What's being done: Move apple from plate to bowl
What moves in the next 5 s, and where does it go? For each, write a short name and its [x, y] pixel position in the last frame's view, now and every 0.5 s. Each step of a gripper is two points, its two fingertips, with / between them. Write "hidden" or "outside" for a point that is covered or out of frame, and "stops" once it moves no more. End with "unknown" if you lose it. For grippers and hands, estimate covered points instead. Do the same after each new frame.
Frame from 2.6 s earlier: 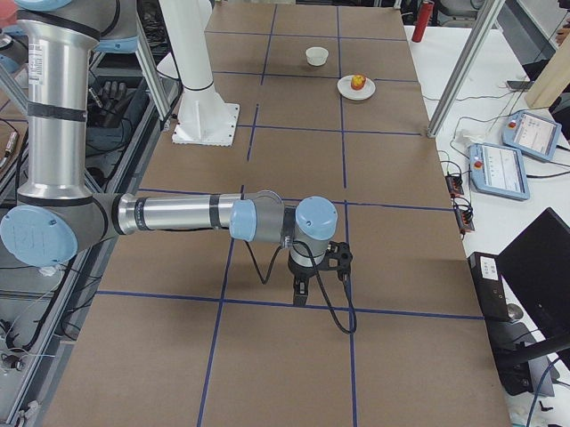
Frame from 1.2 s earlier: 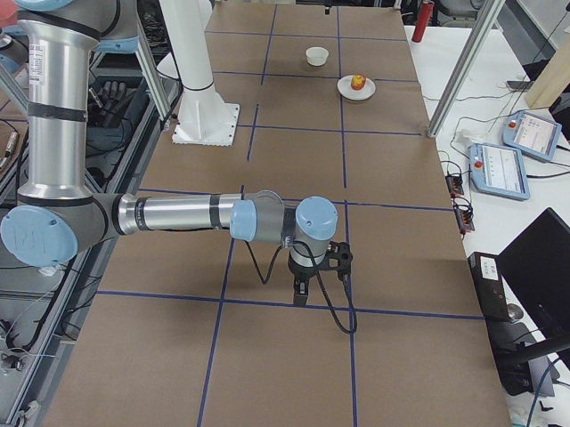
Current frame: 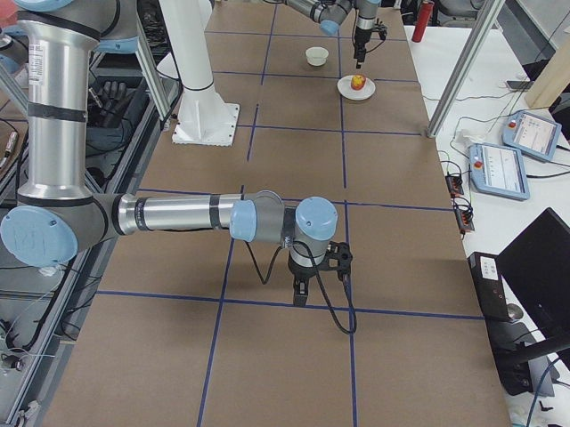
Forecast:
red-yellow apple: [358, 82] [358, 82] [358, 82] [358, 82] [356, 78] [344, 61] [332, 44] [317, 42] [317, 47] [317, 52] [319, 53]
right gripper: [358, 68]/[358, 61] [362, 78]/[362, 71] [361, 82]/[361, 75] [359, 85]/[359, 78] [356, 84]/[356, 77] [344, 66]/[344, 60] [332, 49]/[332, 43] [316, 47]/[316, 41] [316, 52]/[316, 46] stops

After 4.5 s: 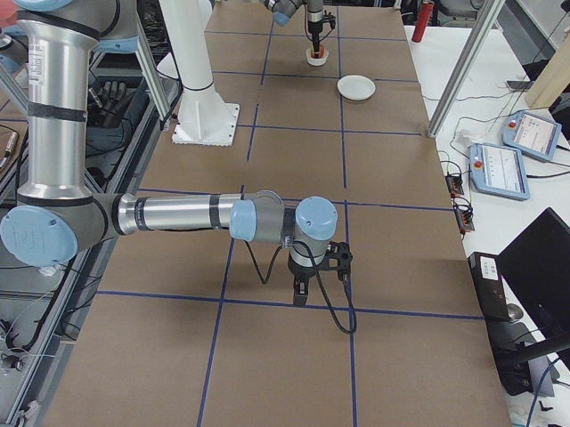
right gripper: [316, 56]/[316, 51] [316, 53]/[316, 47] [319, 43]/[319, 37] [327, 21]/[327, 15] outside outside outside outside outside outside outside

